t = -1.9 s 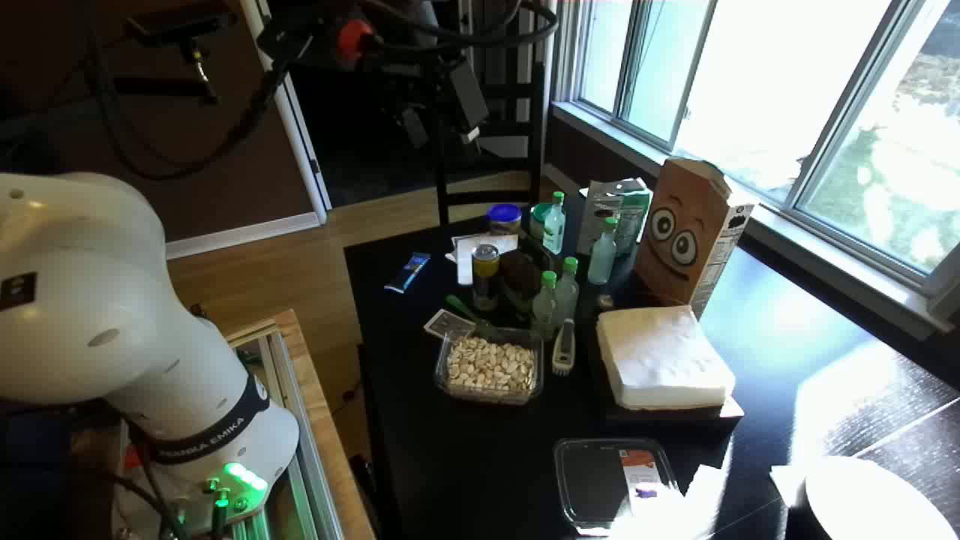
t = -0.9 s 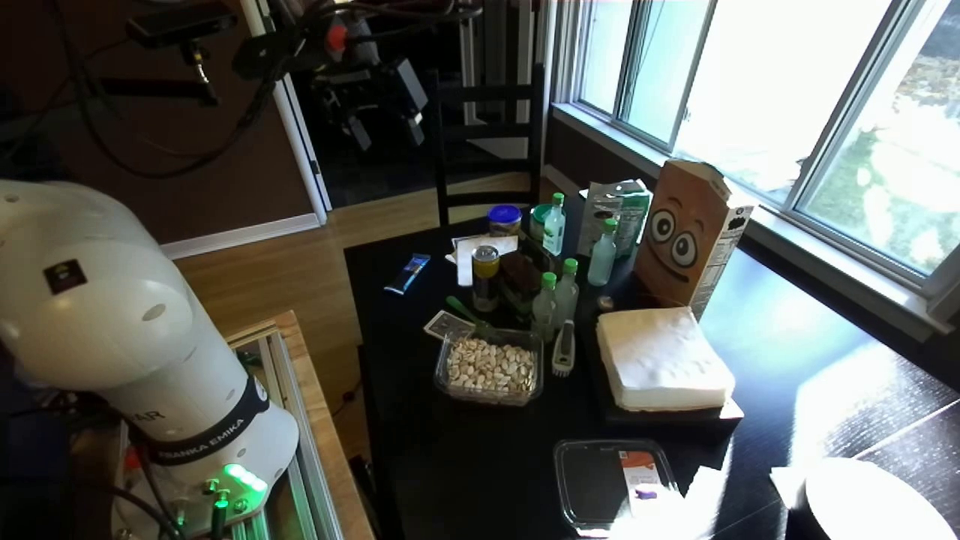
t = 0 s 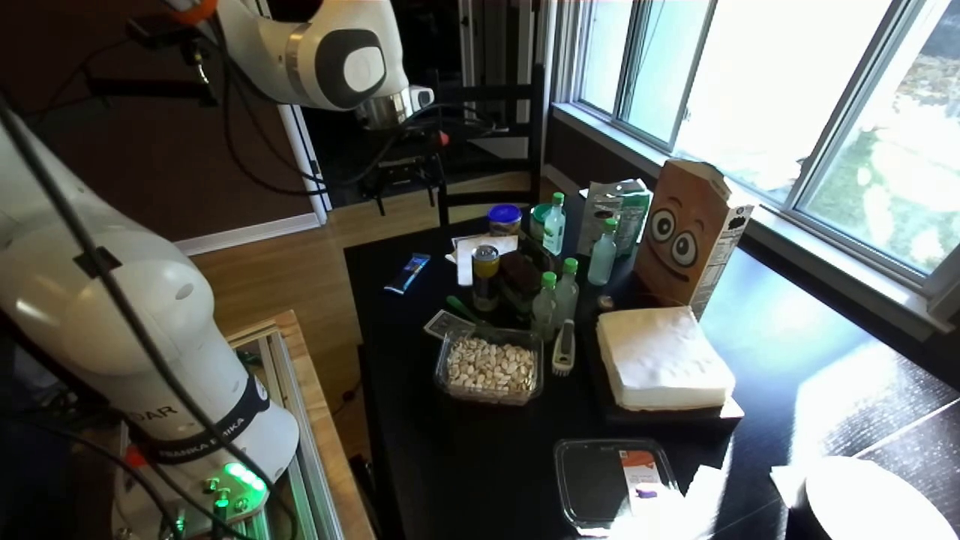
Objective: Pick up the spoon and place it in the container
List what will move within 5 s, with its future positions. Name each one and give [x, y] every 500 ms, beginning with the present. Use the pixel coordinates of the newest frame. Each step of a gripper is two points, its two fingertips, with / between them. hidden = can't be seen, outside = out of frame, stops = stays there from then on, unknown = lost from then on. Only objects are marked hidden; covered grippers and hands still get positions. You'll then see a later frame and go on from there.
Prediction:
gripper: [432, 203]/[387, 212] [437, 215]/[393, 224] [408, 227]/[372, 241] [448, 244]/[414, 254] [459, 255]/[425, 264] [468, 275]/[434, 282] [460, 288]/[433, 294] [452, 300]/[443, 301] [453, 301]/[445, 302] [456, 291]/[433, 299] [455, 288]/[426, 300]

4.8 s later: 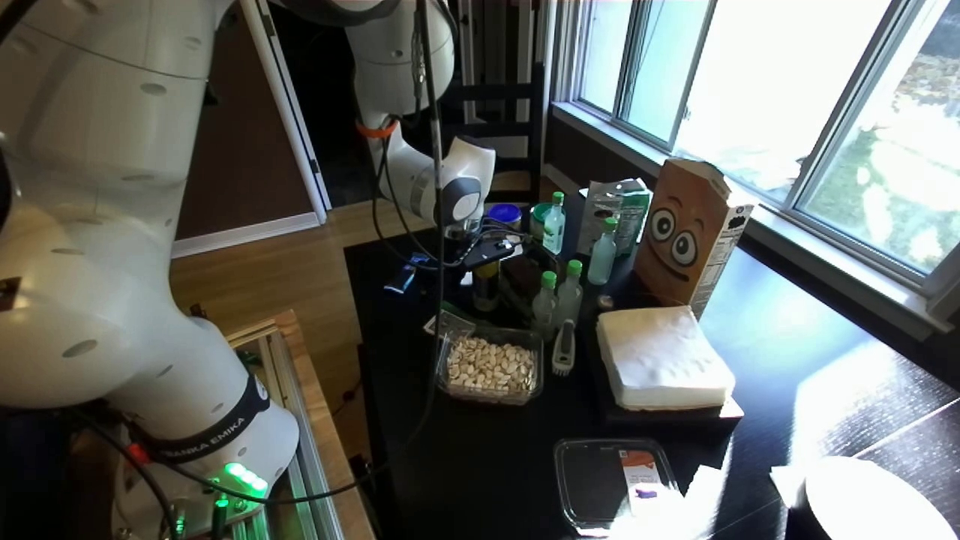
gripper: [455, 288]/[426, 299] [461, 287]/[431, 300] [465, 290]/[437, 303] [466, 291]/[440, 302] [460, 281]/[431, 295] [464, 278]/[435, 294] [461, 276]/[430, 296] [442, 273]/[412, 295] [460, 270]/[428, 290] [456, 283]/[426, 302] [454, 293]/[436, 305]

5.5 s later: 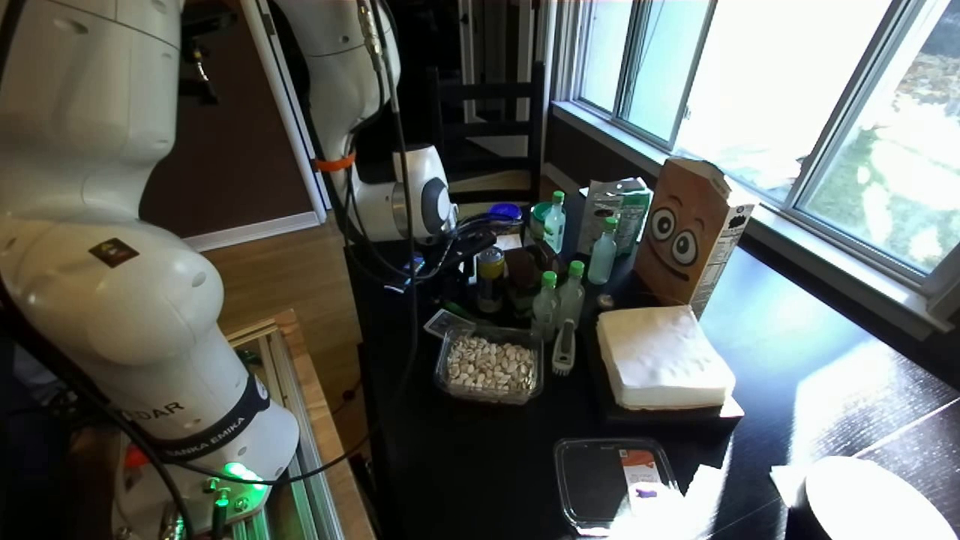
green plastic spoon: [463, 316] [468, 315] [474, 313] [480, 308] [480, 305] [484, 300] [493, 298] [515, 301] [543, 303] [542, 311] [535, 326]
gripper: [464, 294]/[443, 307] [464, 299]/[456, 304] [468, 298]/[460, 303] [469, 283]/[460, 287] [462, 268]/[453, 272] [470, 253]/[460, 257] [477, 248]/[466, 252] [520, 250]/[508, 250] [558, 280]/[546, 275] [555, 294]/[544, 288] [559, 294]/[548, 288]

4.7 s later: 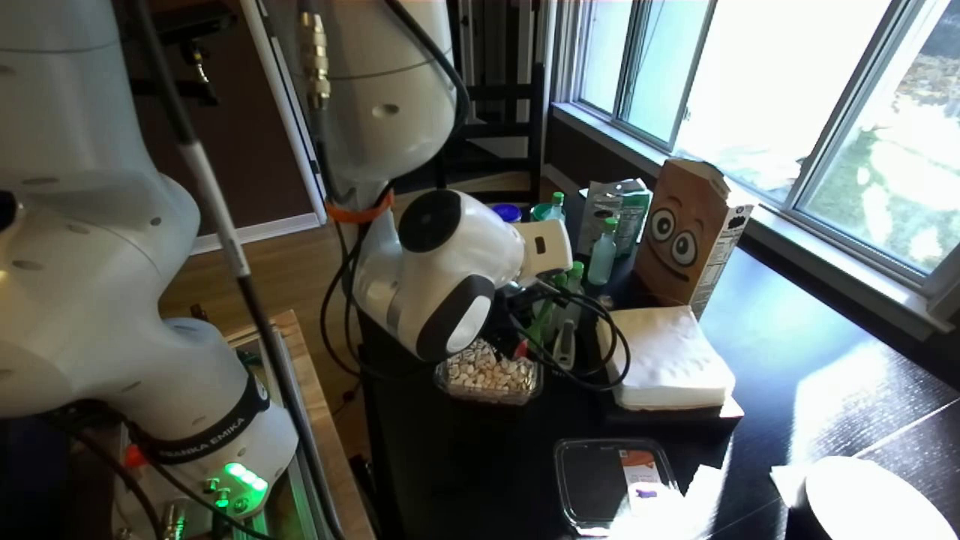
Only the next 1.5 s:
green plastic spoon: [542, 315] [529, 336] [516, 358] [506, 375]
gripper: [558, 294]/[548, 287] [558, 299]/[548, 292] [544, 326]/[536, 318] [542, 354]/[534, 344]

